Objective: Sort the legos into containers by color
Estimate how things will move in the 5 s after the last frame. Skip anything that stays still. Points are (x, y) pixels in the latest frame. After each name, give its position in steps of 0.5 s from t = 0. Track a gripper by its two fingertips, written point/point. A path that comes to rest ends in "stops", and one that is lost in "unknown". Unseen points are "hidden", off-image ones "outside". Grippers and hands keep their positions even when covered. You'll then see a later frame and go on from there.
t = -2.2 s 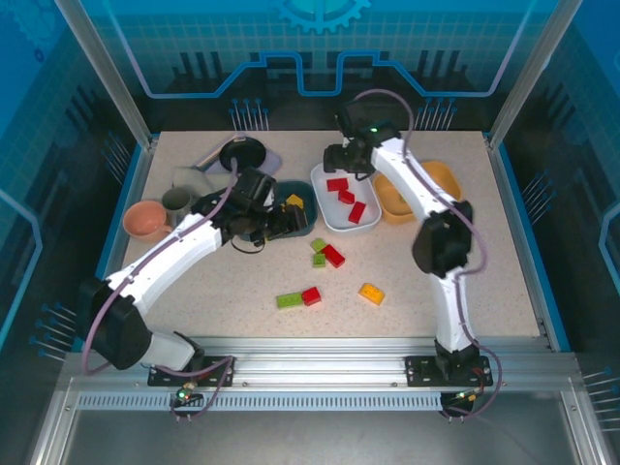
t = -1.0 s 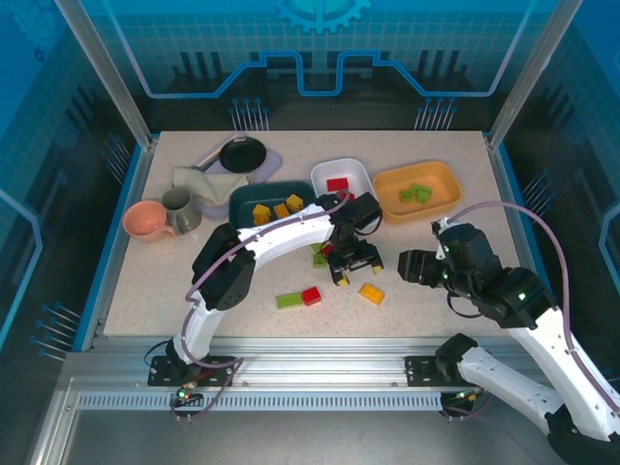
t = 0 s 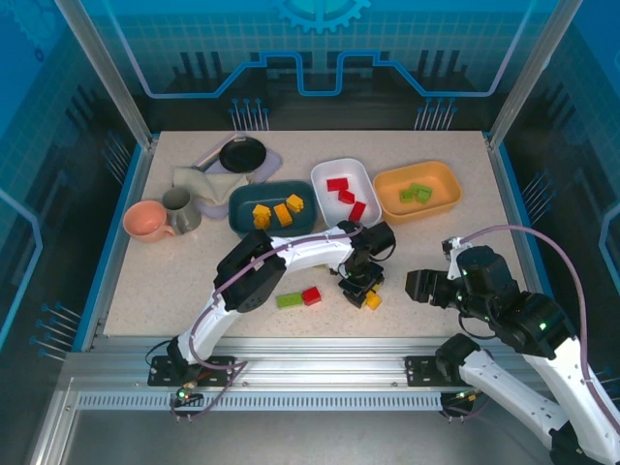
yellow lego brick: (370, 298) (349, 262) (297, 228) (244, 208) (245, 217) (246, 220) (246, 220) (246, 220) (246, 220) (246, 220) hidden
robot's left gripper: (362, 305)/(372, 294) (358, 285)/(365, 277) (272, 212)/(280, 204) (237, 207)/(247, 203) (234, 214)/(254, 211) (221, 200)/(249, 188) (191, 254)/(216, 233) (191, 262)/(214, 241) (198, 263)/(220, 243) (249, 244)/(273, 231) (295, 228)/(320, 221)
robot's right gripper: (409, 278)/(434, 279) (407, 278)/(432, 279) (369, 259)/(393, 258) (339, 246)/(363, 243) (331, 243)/(356, 239) (298, 289)/(317, 263) (284, 314)/(293, 283) (288, 305)/(295, 284) (293, 293)/(297, 284) (371, 188)/(381, 186) (392, 192)/(404, 191)

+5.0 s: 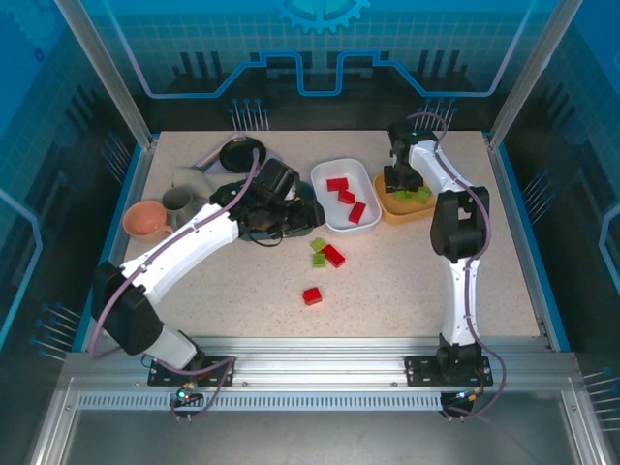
long red lego brick: (332, 256) (332, 256) (332, 256) (332, 256) (333, 257) hidden (332, 208) (332, 210) hidden hidden hidden
robot's left gripper: (295, 228)/(320, 221) (316, 244)/(340, 241) (330, 267)/(353, 258) (329, 267)/(345, 258) (331, 263)/(340, 258) (338, 221)/(347, 216) (329, 210)/(342, 204) (311, 205)/(334, 195) (241, 255)/(267, 239) (240, 262)/(265, 246) (260, 249)/(285, 236)
robot's right gripper: (393, 191)/(404, 191) (390, 183)/(411, 184) (382, 224)/(408, 225) (384, 236)/(409, 236) (382, 236)/(407, 237) (379, 228)/(403, 230) (375, 212)/(398, 219) (344, 241)/(368, 238) (308, 263)/(330, 252) (313, 263)/(324, 256) (335, 242)/(345, 238)

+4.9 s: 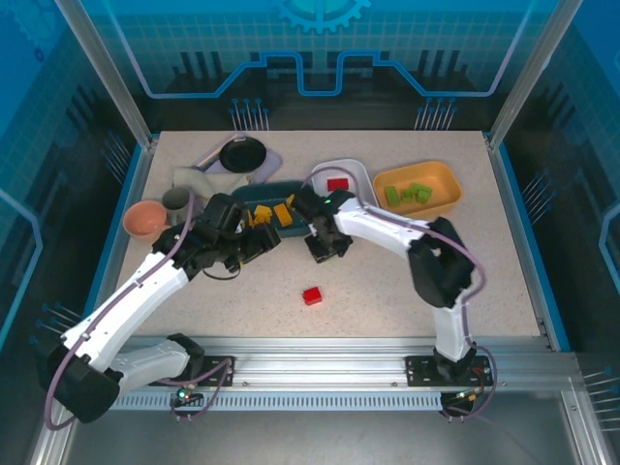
short red lego brick: (311, 295) (311, 295) (311, 295) (311, 295) (311, 294) (311, 292) (311, 289) (331, 224) (341, 215) (342, 222) (343, 223)
robot's left gripper: (251, 256)/(275, 241) (303, 234)/(329, 226) (328, 221)/(353, 215) (334, 214)/(360, 210) (303, 259)/(331, 259) (294, 296)/(323, 295) (304, 297)/(318, 295) (325, 220)/(340, 217) (333, 222)/(347, 219) (333, 215)/(353, 211) (283, 238)/(305, 230)
robot's right gripper: (323, 257)/(332, 252) (413, 186)/(423, 188) (429, 176)/(437, 180) (420, 172)/(438, 181) (376, 209)/(401, 213) (367, 264)/(390, 264) (367, 264)/(390, 265) (372, 219)/(396, 222) (379, 207)/(402, 214) (378, 208)/(402, 214) (341, 244)/(365, 239)

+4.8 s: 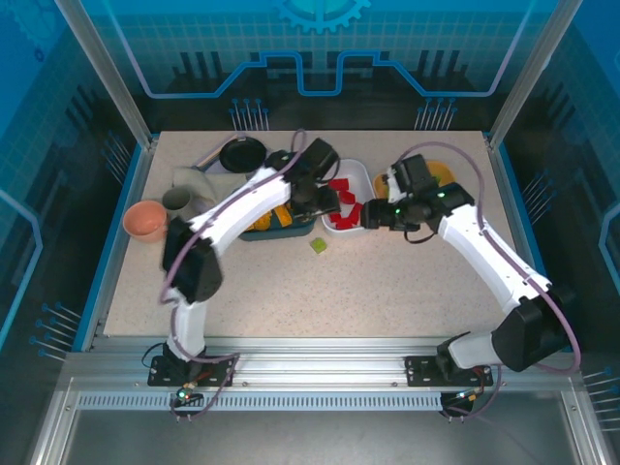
small green lego brick: (318, 245) (318, 245) hidden hidden hidden hidden hidden (441, 194) stops
robot's left gripper: (312, 218)/(332, 213) (249, 261)/(273, 250) (226, 265)/(249, 251) (226, 265)/(249, 252) (285, 218)/(308, 209) (312, 204)/(335, 196) (312, 202)/(336, 194) (245, 207)/(280, 196) (179, 260)/(218, 258) (185, 248)/(218, 242) (199, 224)/(230, 221)
robot's right gripper: (366, 220)/(390, 221) (319, 266)/(340, 254) (310, 253)/(327, 242) (316, 249)/(324, 244) (395, 189)/(405, 190) (436, 182)/(445, 185) (431, 183)/(451, 189) (406, 160)/(444, 167) (417, 245)/(452, 247) (406, 215)/(439, 214) (400, 223)/(432, 218)

